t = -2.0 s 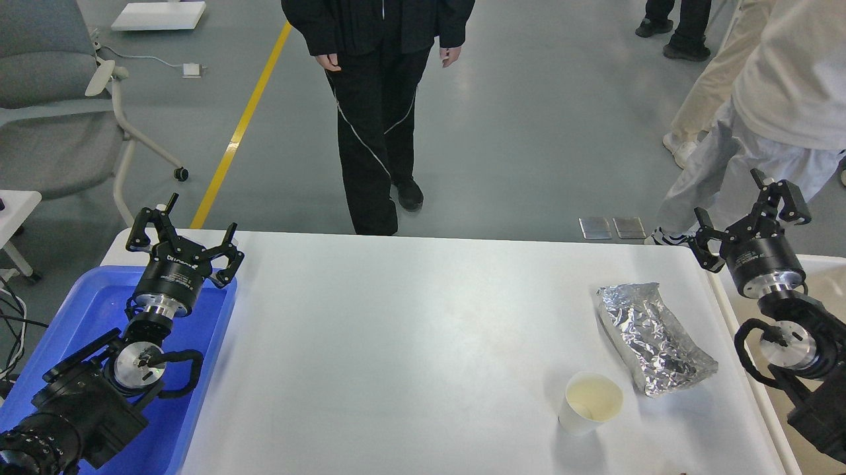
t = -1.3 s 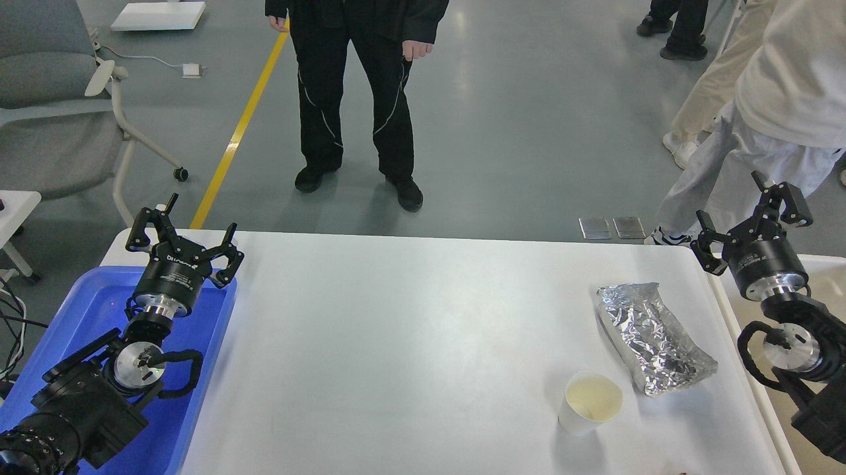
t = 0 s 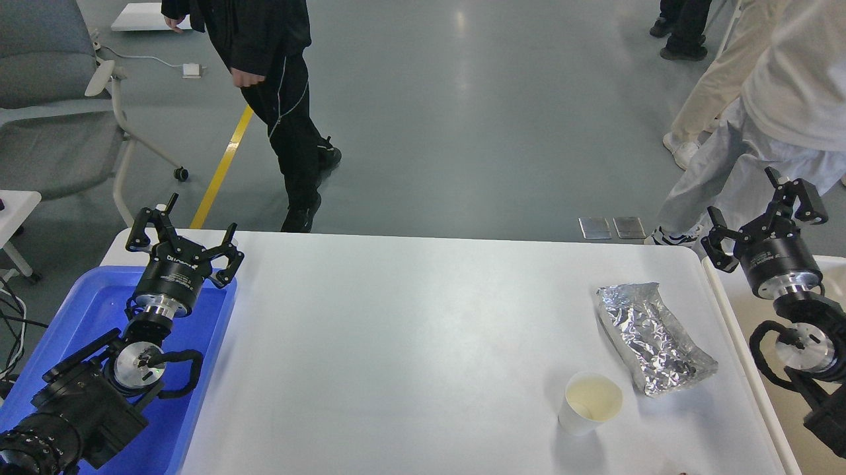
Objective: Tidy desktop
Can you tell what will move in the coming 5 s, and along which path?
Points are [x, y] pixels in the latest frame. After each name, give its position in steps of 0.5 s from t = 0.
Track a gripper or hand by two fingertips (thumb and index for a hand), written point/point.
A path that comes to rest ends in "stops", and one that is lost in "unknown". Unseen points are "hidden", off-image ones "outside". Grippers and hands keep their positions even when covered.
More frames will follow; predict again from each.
white paper cup: [588, 404] [588, 404] [588, 404] [588, 404] [588, 404] [588, 404] [588, 403] [587, 396] [588, 388] [599, 340] [614, 269]
human hand on the left: [177, 24]/[177, 30] outside [82, 103]/[85, 110] [53, 125]/[58, 129] [57, 116]/[59, 121] outside outside outside outside outside outside
human hand on the right: [235, 82]/[243, 87] [239, 96]/[249, 102] [273, 92]/[279, 99] [200, 110]/[207, 116] [203, 114]/[211, 120] outside outside outside outside outside outside
robot's right gripper: [782, 168]/[726, 203] [773, 148]/[729, 191] [685, 171]/[708, 203] [599, 262]/[635, 250] [581, 356]/[611, 330] [594, 386]/[625, 361] [593, 390]/[623, 367] [592, 377]/[595, 375] [591, 370]/[591, 370] [597, 347]/[597, 347] [623, 257]/[623, 257]

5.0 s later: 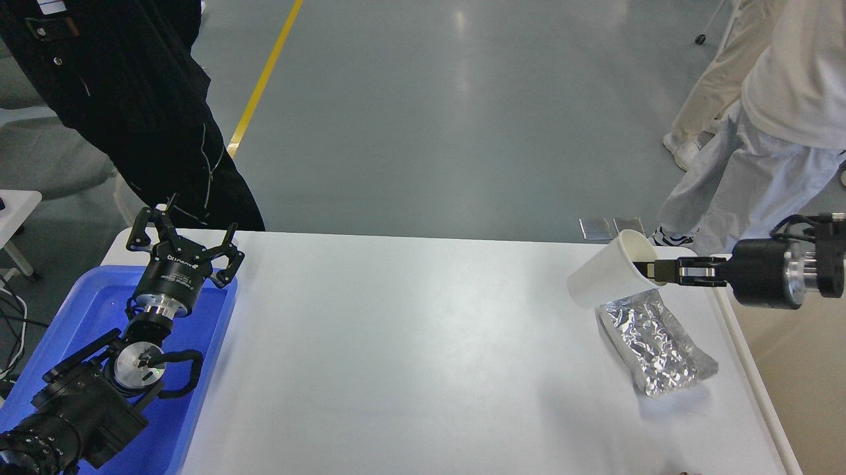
white paper cup: [613, 269] [662, 176] [727, 125] hidden hidden [839, 313] [833, 333] hidden hidden hidden hidden
robot's right gripper: [623, 258]/[623, 258] [674, 157]/[674, 157] [829, 118]/[829, 118] outside outside outside outside outside outside outside outside

